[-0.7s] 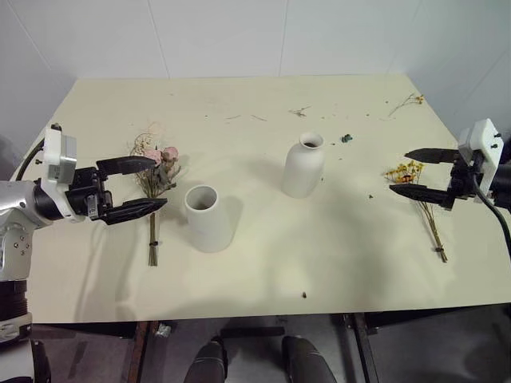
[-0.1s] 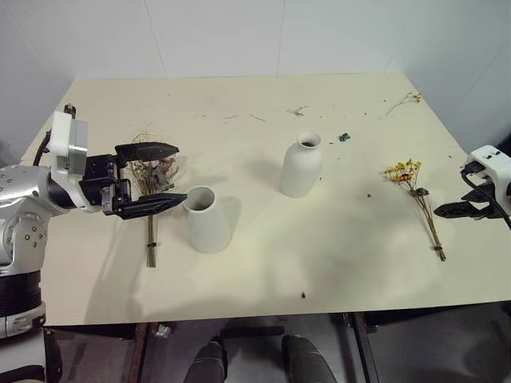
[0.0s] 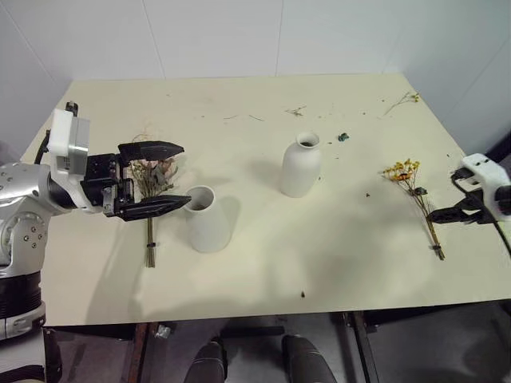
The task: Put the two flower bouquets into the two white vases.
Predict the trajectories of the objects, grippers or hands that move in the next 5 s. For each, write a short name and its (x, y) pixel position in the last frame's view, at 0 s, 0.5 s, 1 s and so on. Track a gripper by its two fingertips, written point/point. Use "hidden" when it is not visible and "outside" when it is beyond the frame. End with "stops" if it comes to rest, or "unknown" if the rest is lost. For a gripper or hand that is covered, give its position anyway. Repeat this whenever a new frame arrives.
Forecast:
yellow flower bouquet: (414, 199) (407, 199) (392, 139) (375, 50) (343, 32) (330, 41) (328, 58) (313, 97) (301, 125) (300, 127) (307, 128)
left gripper: (184, 149)/(192, 198) (190, 140)/(198, 193) (188, 133)/(198, 182) (182, 126)/(194, 169) (177, 124)/(193, 164) (175, 123)/(192, 161) (175, 120)/(194, 158) (172, 122)/(193, 159) (141, 146)/(166, 175) (118, 199)/(143, 211) (146, 212)/(163, 216)
right gripper: (451, 207)/(426, 218) (424, 213)/(414, 218) (397, 158)/(392, 160) (369, 71)/(364, 73) (333, 62)/(329, 64) (319, 79)/(314, 82) (320, 91)/(315, 94) (320, 103)/(305, 113) (343, 116)/(322, 143) (369, 155)/(359, 190) (362, 166)/(355, 203)

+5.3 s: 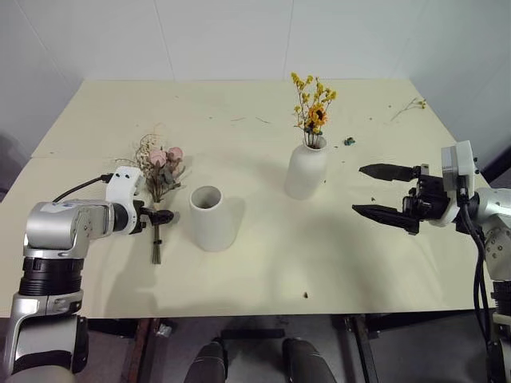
pink rose bouquet: (158, 188) (161, 188) (108, 32) (132, 35) (165, 58) (199, 80) (213, 109) (214, 116) (212, 124) (210, 138) (228, 167)
left gripper: (163, 215)/(174, 215) (154, 214)/(157, 214) (140, 85)/(143, 87) (161, 89)/(166, 92) (189, 117)/(194, 120) (217, 145)/(223, 148) (208, 151)/(220, 168) (201, 152)/(212, 178) (205, 159)/(218, 193) (199, 158)/(212, 197) (167, 154)/(180, 193)
right gripper: (359, 169)/(351, 207) (360, 161)/(351, 198) (365, 158)/(354, 194) (369, 158)/(355, 192) (371, 158)/(356, 191) (374, 158)/(357, 189) (373, 155)/(356, 186) (372, 151)/(354, 182) (372, 150)/(353, 180) (374, 151)/(354, 181) (377, 153)/(359, 182)

